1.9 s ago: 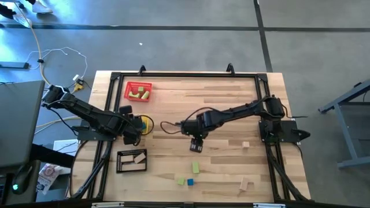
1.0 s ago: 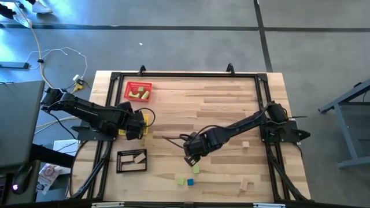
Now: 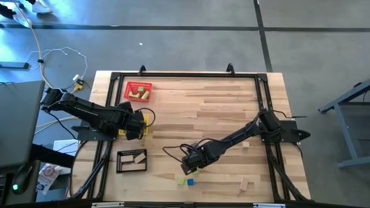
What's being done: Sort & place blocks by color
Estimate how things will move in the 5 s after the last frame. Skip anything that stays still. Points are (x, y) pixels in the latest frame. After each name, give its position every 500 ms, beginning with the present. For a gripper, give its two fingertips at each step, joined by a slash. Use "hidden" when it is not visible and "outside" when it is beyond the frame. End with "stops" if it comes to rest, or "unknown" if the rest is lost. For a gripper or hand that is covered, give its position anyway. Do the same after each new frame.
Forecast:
long green block: (195, 168) (195, 168) (195, 168) (195, 168) hidden hidden hidden hidden (168, 103) (167, 101) (165, 101)
robot's left gripper: (133, 116)/(136, 124) (133, 116)/(136, 124) (133, 116)/(136, 124) (134, 116)/(136, 124) (134, 116)/(136, 124) (135, 116)/(137, 124) (137, 116)/(139, 124) (148, 108)/(151, 116) (161, 104)/(164, 113) (170, 101)/(171, 110) (171, 99)/(172, 109)
robot's right gripper: (192, 167)/(197, 165) (192, 166)/(197, 164) (194, 164)/(200, 162) (195, 166)/(200, 164) (197, 162)/(198, 162) (180, 138)/(180, 138) (170, 119)/(170, 119) (168, 106)/(168, 106) (169, 105)/(169, 104) (168, 105)/(168, 104) (164, 104)/(164, 103)

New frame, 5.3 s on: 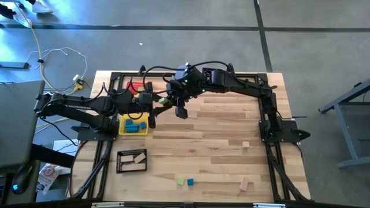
long green block: (164, 101) (166, 100) hidden hidden hidden hidden hidden hidden hidden (143, 90) (143, 90)
robot's left gripper: (171, 100)/(172, 106) (171, 101)/(172, 104) (166, 94)/(167, 96) (148, 83)/(149, 84) (144, 85)/(145, 85) (138, 91)/(139, 92) (138, 92)/(141, 95) (140, 94)/(144, 98) (145, 104)/(149, 108) (149, 116)/(152, 121) (152, 125)/(154, 130)
robot's right gripper: (164, 104)/(164, 103) (165, 106)/(164, 102) (169, 104)/(170, 98) (178, 105)/(180, 99) (187, 112)/(189, 106) (192, 127)/(193, 121) (193, 149)/(192, 143) (194, 163)/(193, 157) (189, 180)/(188, 174) (188, 182)/(188, 175) (191, 184)/(190, 178)

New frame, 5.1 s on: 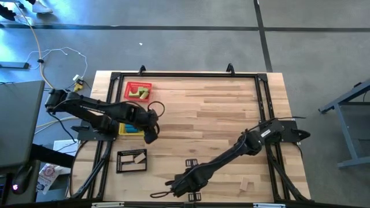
robot's left gripper: (152, 126)/(155, 131) (153, 130)/(155, 135) (150, 132)/(152, 138) (144, 138)/(146, 144) (139, 145)/(141, 152) (131, 149)/(132, 156) (128, 153)/(129, 159) stops
robot's right gripper: (191, 184)/(191, 178) (192, 184)/(191, 178) (191, 186)/(191, 180) (191, 184)/(190, 180) (190, 178)/(189, 175) (179, 167)/(179, 164) (153, 148)/(153, 144) (136, 127)/(137, 124) (139, 126)/(140, 122) (147, 130)/(149, 122) (168, 142)/(168, 134)

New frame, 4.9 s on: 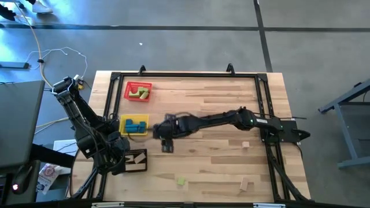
plain wooden cube: (246, 144) (246, 144) hidden hidden (246, 144) hidden hidden hidden hidden hidden (200, 149)
robot's left gripper: (129, 152)/(130, 159) (129, 152)/(130, 159) (129, 152)/(130, 159) (129, 153)/(130, 160) (130, 152)/(131, 159) (131, 152)/(132, 159) (131, 152)/(132, 159) (131, 152)/(132, 159) (132, 151)/(133, 158) (135, 150)/(136, 157) (146, 148)/(146, 157)
robot's right gripper: (163, 139)/(163, 131) (186, 146)/(186, 138) (191, 148)/(190, 140) (199, 144)/(198, 137) (230, 133)/(235, 126) (243, 138)/(251, 135) (241, 144)/(249, 142) (242, 144)/(249, 143) (243, 145)/(246, 144) (216, 149)/(218, 147) (198, 151)/(198, 148)

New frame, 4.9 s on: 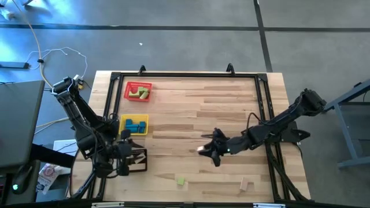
plain wooden cube: (201, 149) (196, 148) (191, 147) (179, 151) (173, 149) (173, 146) (172, 147) (172, 147) hidden hidden hidden
robot's left gripper: (144, 148)/(144, 156) (155, 147)/(156, 155) (167, 147)/(169, 155) (171, 146)/(172, 154) (171, 146)/(172, 154) (174, 143)/(174, 151) (175, 143)/(176, 149) (171, 147)/(172, 152) (160, 162)/(161, 168) (151, 167)/(150, 172) (133, 162)/(133, 167)
robot's right gripper: (199, 152)/(200, 150) (195, 148)/(195, 145) (193, 148)/(192, 145) (178, 155)/(177, 151) (172, 152)/(172, 149) (171, 148)/(171, 145) (170, 149)/(171, 146) (171, 155)/(171, 148) (175, 163)/(175, 154) (173, 164)/(173, 154) (179, 170)/(180, 161)

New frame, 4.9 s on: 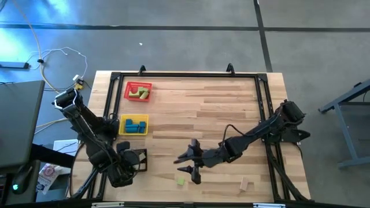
green cube: (181, 181) (181, 181) (181, 181) (181, 181) (181, 181) (181, 181) hidden hidden hidden (165, 181) (160, 177)
robot's left gripper: (135, 163)/(136, 168) (131, 161)/(132, 166) (131, 159)/(132, 167) (132, 159)/(133, 167) (133, 160)/(134, 169) (133, 160)/(134, 169) (133, 160)/(135, 168) (133, 160)/(135, 168) (134, 160)/(135, 168) (146, 165)/(144, 174) (155, 168)/(152, 175)
robot's right gripper: (177, 168)/(178, 159) (181, 177)/(181, 168) (180, 184)/(179, 175) (180, 186)/(179, 177) (178, 185)/(178, 176) (180, 185)/(181, 176) (181, 184)/(182, 176) (180, 181)/(180, 175) (178, 180)/(178, 176) (167, 184)/(167, 180) (159, 182)/(158, 178)

